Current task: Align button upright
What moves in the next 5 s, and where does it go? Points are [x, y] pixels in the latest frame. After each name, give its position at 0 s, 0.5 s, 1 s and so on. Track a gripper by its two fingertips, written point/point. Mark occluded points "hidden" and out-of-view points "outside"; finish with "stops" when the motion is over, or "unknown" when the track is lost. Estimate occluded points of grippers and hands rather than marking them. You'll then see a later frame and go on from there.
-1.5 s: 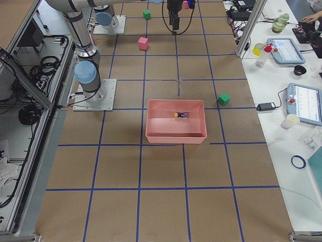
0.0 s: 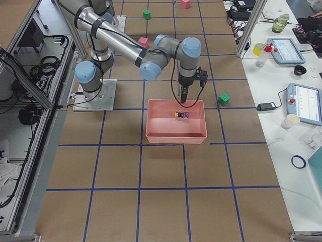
robot's right gripper: [184, 91]/[182, 103] [179, 108]/[177, 120] [179, 113]/[177, 125] [179, 115]/[177, 127] [179, 116]/[176, 128] [179, 122]/[179, 125] [184, 120]/[184, 120] [187, 115]/[187, 117] [188, 113]/[187, 125] [183, 117]/[181, 129] [182, 118]/[180, 129]

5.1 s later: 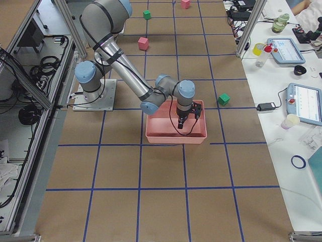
yellow-capped push button: hidden hidden [183, 119] [183, 119] [183, 119] [183, 119] [183, 119] [182, 119] [180, 119] [176, 119] [173, 119]
robot's right gripper: [182, 118]/[180, 129] [184, 122]/[184, 123] [186, 120]/[186, 121] [187, 115]/[187, 124] [187, 114]/[186, 126] [186, 115]/[185, 127] [184, 117]/[184, 129] [183, 120]/[183, 127] [184, 117]/[184, 124] [180, 114]/[182, 120] [173, 117]/[176, 123]

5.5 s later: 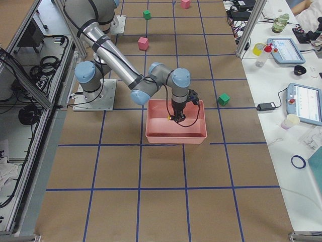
yellow-capped push button: [176, 118] [175, 91] [175, 63] [174, 50] stops
robot's right gripper: [176, 116]/[178, 122] [182, 91]/[185, 97] [180, 59]/[183, 64] [175, 46]/[178, 50] [175, 46]/[177, 50] [175, 48]/[177, 52] [173, 49]/[175, 53] [173, 43]/[177, 50] [178, 40]/[183, 48] [182, 39]/[186, 48] [179, 29]/[184, 38]

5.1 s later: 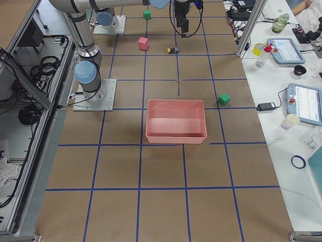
robot's left gripper: outside [178, 2]/[179, 6] [176, 16]/[177, 21] [174, 25]/[176, 31] [175, 33]/[177, 39] [173, 39]/[175, 46] [173, 42]/[175, 48] [173, 43]/[175, 49] stops

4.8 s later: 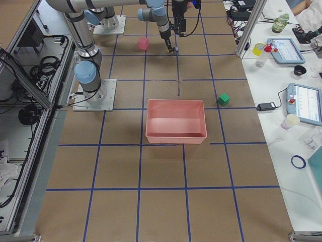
yellow-capped push button: [173, 50] [171, 49] [169, 49] [168, 49] [167, 49] stops
robot's left gripper: [174, 46]/[175, 49] [171, 45]/[174, 48] [169, 47]/[174, 48] [168, 47]/[173, 48] [168, 47]/[173, 47] [166, 46]/[171, 47] [166, 47]/[171, 48] [165, 47]/[172, 48] [165, 43]/[176, 45] [173, 31]/[185, 32] [176, 7]/[185, 11]

